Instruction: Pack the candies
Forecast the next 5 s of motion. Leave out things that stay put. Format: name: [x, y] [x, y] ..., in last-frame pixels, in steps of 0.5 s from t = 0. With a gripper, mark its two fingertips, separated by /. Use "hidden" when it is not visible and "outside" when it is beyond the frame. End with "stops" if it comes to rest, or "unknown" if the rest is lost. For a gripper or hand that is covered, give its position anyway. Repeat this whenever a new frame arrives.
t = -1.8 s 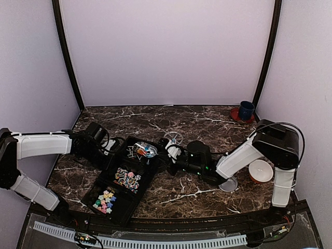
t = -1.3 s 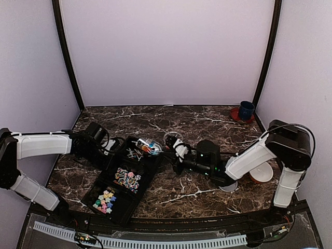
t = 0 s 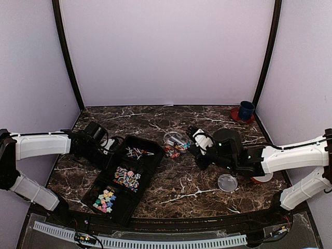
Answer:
black three-compartment candy tray: [124, 177] [124, 177] [124, 176] [124, 176] [124, 176] [121, 174] [123, 163] [126, 151] [132, 142] [138, 136] [139, 134]
metal scoop: [182, 145] [184, 143] [186, 141] [187, 140] [185, 140] [190, 134] [196, 135] [202, 134] [202, 139] [199, 144] [197, 143]
scoopful of colorful lollipops: [180, 146] [180, 144] [179, 142] [174, 143] [172, 146] stops
robot's left gripper: [114, 168]/[116, 168] [114, 168]/[116, 168] [114, 167]/[116, 168] [114, 167]/[115, 168] [113, 167]/[115, 167] [110, 165]/[111, 165] [113, 155]/[114, 155] [116, 141]/[117, 142] [123, 133]/[124, 134] [129, 127]/[130, 128] [125, 121]/[132, 125]
robot's right gripper: [189, 148]/[190, 147] [191, 147]/[192, 145] [190, 144]/[191, 143] [192, 143]/[194, 142] [192, 141]/[193, 140] [195, 134]/[196, 133] [200, 139]/[202, 138] [208, 137]/[210, 136] [209, 145]/[211, 144] [205, 149]/[207, 148] [202, 150]/[204, 149]

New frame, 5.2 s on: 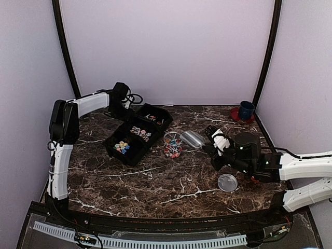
black three-compartment candy tray: [139, 134] [139, 134] [139, 134] [138, 132] [134, 127] stops
metal scoop: [197, 142] [206, 133] [210, 132] [212, 134] [210, 138] stops
robot's left gripper: [122, 117]/[133, 121] [108, 117]/[122, 119] [102, 137]/[116, 142] [99, 131]/[113, 134] [99, 126]/[112, 129] [98, 119]/[112, 120] [102, 118]/[118, 120] [103, 135]/[119, 140] [102, 134]/[120, 140] [98, 130]/[117, 135] [98, 130]/[116, 135]
robot's right gripper: [203, 146]/[205, 145] [210, 137]/[211, 137] [213, 135]/[214, 134] [211, 138]/[213, 137] [211, 140]/[212, 140] [206, 140]/[209, 139] [206, 141]/[210, 140] [203, 131]/[212, 129] [183, 125]/[199, 123] [166, 127]/[180, 127] [161, 136]/[173, 135]

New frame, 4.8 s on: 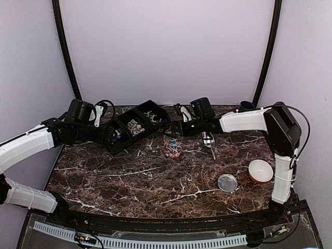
clear plastic jar: [173, 145] [167, 152] [167, 156] stops
round silver jar lid: [227, 183] [227, 183] [227, 183] [227, 183] [227, 183] [227, 183] [227, 183] [224, 184] [208, 187] [200, 188] [196, 189]
scoopful of colorful lollipops: [173, 146] [167, 154] [167, 157] stops
robot's right gripper: [163, 133]/[175, 133] [160, 145]/[171, 142] [168, 150]/[180, 143] [193, 154]/[208, 145] [211, 163]/[227, 157] [216, 168]/[232, 165] [218, 175]/[236, 173] [215, 181]/[233, 180] [204, 188]/[220, 186] [189, 189]/[203, 184] [186, 182]/[197, 173]

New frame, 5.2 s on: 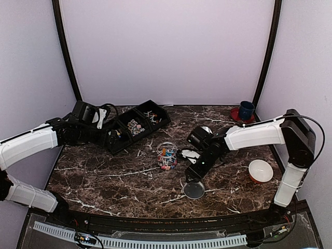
round silver jar lid: [193, 189] [193, 189] [193, 189] [192, 189] [189, 188] [190, 178] [194, 158] hidden hidden hidden hidden
robot's left gripper: [100, 133]/[118, 139] [100, 134]/[118, 139] [100, 134]/[118, 140] [100, 134]/[118, 140] [100, 135]/[118, 140] [100, 135]/[118, 141] [106, 135]/[123, 140] stops
robot's right gripper: [187, 182]/[195, 174] [191, 182]/[194, 178] [192, 181]/[193, 179] [192, 181]/[193, 180] [192, 182]/[192, 182] [195, 170]/[195, 170] [200, 149]/[200, 149] [211, 132]/[211, 132] [220, 136]/[220, 136] [225, 141]/[225, 141] [229, 142]/[229, 142]

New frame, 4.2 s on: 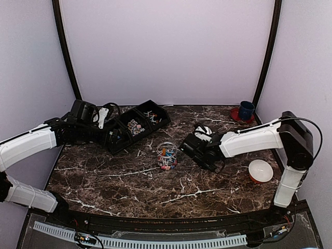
robot's right gripper: [221, 136]/[221, 136] [228, 141]/[228, 141] [230, 148]/[230, 148] [223, 151]/[223, 151] [219, 162]/[221, 160] [212, 169]/[218, 164] [206, 161]/[226, 153] [217, 154]/[237, 152] [220, 156]/[239, 155] [221, 159]/[239, 158] [219, 160]/[238, 159]

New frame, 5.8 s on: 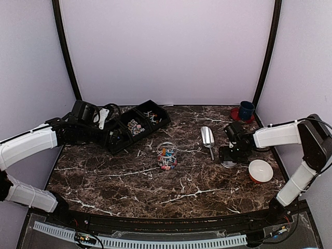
clear plastic jar: [167, 156] [167, 156] [167, 156] [167, 156] [169, 156] [178, 160] [188, 165] [190, 167] stops
round silver jar lid: [228, 160] [229, 152] [218, 140] [207, 139] [205, 138] [205, 140] [199, 151] [193, 158] [191, 160] stops
scoopful of colorful lollipops: [167, 157] [167, 157] [167, 157] [167, 157] [169, 157] [178, 161] [188, 167] [190, 168] stops
robot's left gripper: [106, 134]/[123, 140] [113, 139]/[130, 146] [130, 157]/[146, 165] [143, 157]/[157, 167] [158, 158]/[167, 171] [170, 160]/[175, 173] [180, 165]/[184, 181] [177, 163]/[182, 180] stops
robot's right gripper: [221, 158]/[237, 159] [222, 148]/[239, 150] [206, 136]/[223, 135] [197, 137]/[215, 135] [195, 135]/[212, 133] [194, 137]/[212, 135] [190, 153]/[207, 146] [182, 162]/[198, 153] [181, 162]/[198, 153] [180, 163]/[198, 153] [183, 165]/[201, 155]

